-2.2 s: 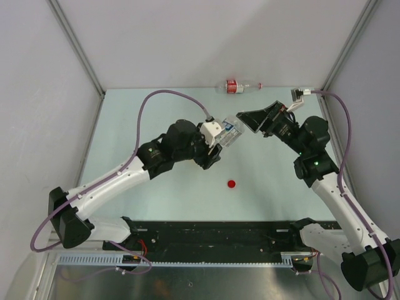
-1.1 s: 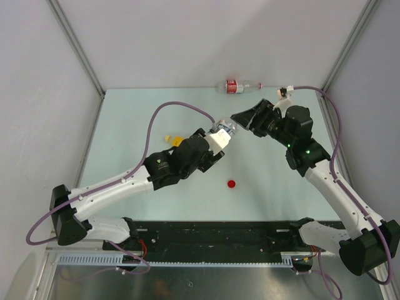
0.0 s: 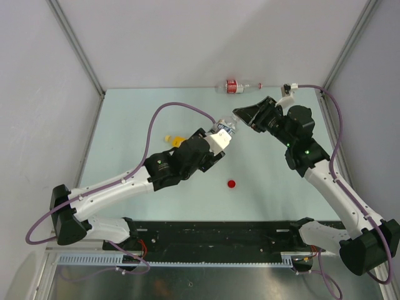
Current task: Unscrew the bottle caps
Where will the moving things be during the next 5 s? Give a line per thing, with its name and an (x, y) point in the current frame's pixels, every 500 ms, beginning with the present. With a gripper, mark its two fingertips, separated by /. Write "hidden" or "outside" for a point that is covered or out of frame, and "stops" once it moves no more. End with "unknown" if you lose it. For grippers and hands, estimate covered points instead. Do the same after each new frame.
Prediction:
clear bottle with blue and white label: (220, 134) (222, 140) (224, 147) (222, 165) (221, 160) (221, 150) (219, 142) (216, 138) (213, 139) (213, 139) (216, 142)
blue and white bottle cap: (236, 117) (237, 121) (238, 125) (239, 142) (238, 138) (237, 128) (236, 123) (236, 123) hidden hidden hidden
robot's left gripper: (200, 142)/(212, 154) (201, 143)/(213, 156) (211, 152)/(219, 168) (223, 179)/(220, 195) (223, 180)/(219, 195) (220, 160)/(223, 177) (209, 147)/(218, 162) (199, 142)/(210, 156) stops
robot's right gripper: (235, 110)/(238, 113) (234, 111)/(237, 112) (235, 119)/(237, 116) (235, 143)/(235, 136) (234, 145)/(234, 137) (235, 139)/(240, 120) (238, 125)/(248, 113) (230, 123)/(243, 118) (229, 123)/(238, 121) (233, 122)/(237, 121) (233, 122)/(237, 121)

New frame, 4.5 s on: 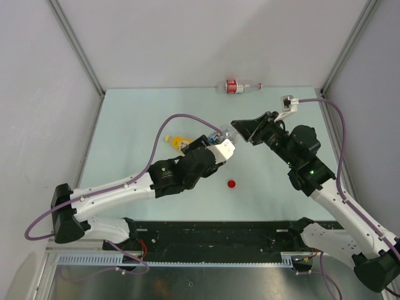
clear bottle with blue and white label: (213, 139) (216, 142) (219, 146) (220, 165) (219, 182) (221, 175) (222, 156) (217, 140) (212, 139) stops
blue and white bottle cap: hidden hidden hidden hidden (239, 161) (239, 154) (238, 137) (233, 123) (234, 126) stops
robot's left gripper: (197, 144)/(208, 157) (198, 144)/(209, 157) (205, 152)/(214, 167) (217, 173)/(218, 190) (220, 196)/(213, 211) (222, 188)/(217, 204) (216, 160)/(220, 177) (202, 145)/(212, 159) (196, 145)/(206, 158) stops
robot's right gripper: (233, 122)/(237, 121) (233, 122)/(237, 121) (231, 127)/(234, 124) (229, 146)/(229, 139) (232, 164)/(230, 155) (236, 161)/(234, 139) (238, 151)/(242, 125) (236, 123)/(247, 114) (234, 120)/(243, 117) (232, 122)/(239, 121) (230, 123)/(236, 123)

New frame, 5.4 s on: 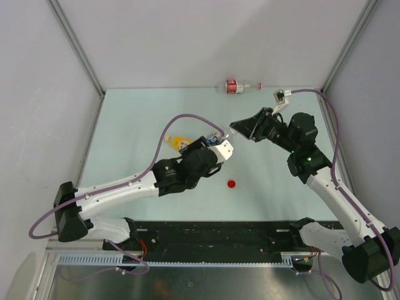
clear bottle with blue and white label: (212, 139) (215, 155) (218, 170) (219, 179) (221, 177) (222, 165) (217, 154) (211, 143) (208, 137) stops
blue and white bottle cap: (233, 129) (235, 140) (238, 151) (239, 159) (240, 158) (241, 149) (236, 139) (232, 128) (230, 124) stops
robot's left gripper: (194, 146)/(204, 158) (201, 151)/(211, 166) (216, 176)/(218, 192) (217, 196)/(211, 211) (219, 190)/(214, 206) (217, 172)/(218, 188) (205, 155)/(212, 170) (192, 145)/(203, 159) stops
robot's right gripper: (231, 124)/(235, 124) (232, 127)/(235, 125) (233, 145)/(233, 139) (235, 163)/(234, 154) (235, 159)/(235, 148) (235, 154)/(238, 131) (233, 136)/(242, 122) (233, 126)/(242, 121) (229, 125)/(236, 123) (229, 124)/(233, 123) (230, 124)/(233, 123)

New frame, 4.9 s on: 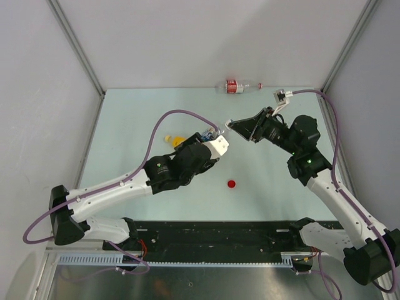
clear bottle with blue and white label: (207, 137) (214, 145) (218, 164) (215, 179) (215, 183) (214, 182) (216, 173) (220, 159) (214, 141) (212, 137) (212, 138)
blue and white bottle cap: (229, 124) (232, 130) (236, 147) (238, 162) (242, 165) (242, 156) (239, 148) (236, 141) hidden hidden hidden
robot's left gripper: (190, 143)/(201, 156) (198, 151)/(208, 165) (213, 171)/(215, 189) (214, 190)/(208, 207) (215, 198)/(205, 213) (217, 195)/(206, 211) (218, 181)/(212, 198) (213, 164)/(214, 181) (200, 146)/(209, 161) stops
robot's right gripper: (230, 124)/(233, 123) (231, 129)/(233, 126) (235, 149)/(236, 142) (238, 164)/(237, 155) (242, 168)/(241, 159) (241, 159)/(241, 150) (235, 147)/(237, 140) (233, 144)/(236, 141) (238, 154)/(242, 152) (239, 168)/(243, 167) (237, 172)/(246, 171)

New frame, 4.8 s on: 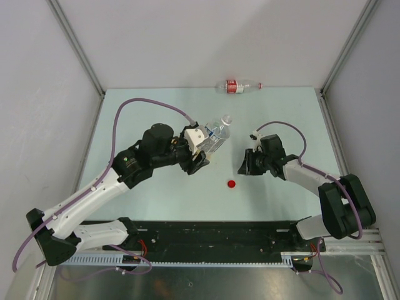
clear bottle with blue and white label: (212, 137) (212, 138) (216, 141) (221, 150) (226, 159) (227, 161) (227, 162) (228, 163) (235, 159) (256, 160) (268, 164)
robot's left gripper: (201, 146)/(209, 161) (201, 147)/(209, 162) (203, 149)/(211, 164) (209, 156)/(215, 171) (215, 164)/(219, 181) (215, 166)/(219, 183) (213, 161)/(218, 186) (210, 158)/(217, 183) (207, 154)/(215, 180) stops
robot's right gripper: (239, 172)/(244, 171) (235, 170)/(248, 169) (233, 158)/(248, 153) (239, 157)/(246, 141) (240, 152)/(245, 136) (241, 149)/(241, 144) (239, 151)/(240, 145) (239, 150)/(240, 145) (243, 144)/(247, 141) (264, 144)/(270, 144) (275, 148)/(281, 149)

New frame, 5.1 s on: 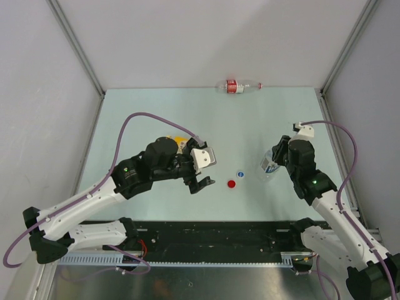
orange juice bottle with yellow cap: (189, 147) (189, 147) (189, 147) (189, 147) (189, 147) (189, 147) (189, 147) (189, 149) (195, 139) (205, 124) (222, 121)
robot's left gripper: (207, 155)/(215, 181) (208, 155)/(215, 181) (208, 155)/(215, 181) (202, 150)/(213, 173) (188, 139)/(205, 160) (167, 133)/(190, 151) (174, 133)/(195, 152) (176, 133)/(196, 153) (176, 134)/(197, 153) (183, 134)/(202, 154) (198, 137)/(210, 156)
robot's right gripper: (275, 148)/(282, 149) (273, 147)/(283, 149) (264, 146)/(285, 149) (260, 141)/(279, 142) (239, 139)/(256, 134) (205, 143)/(221, 134) (190, 146)/(205, 136) (184, 157)/(196, 145) (189, 155)/(198, 149) (200, 119)/(209, 115) (217, 121)/(226, 117)

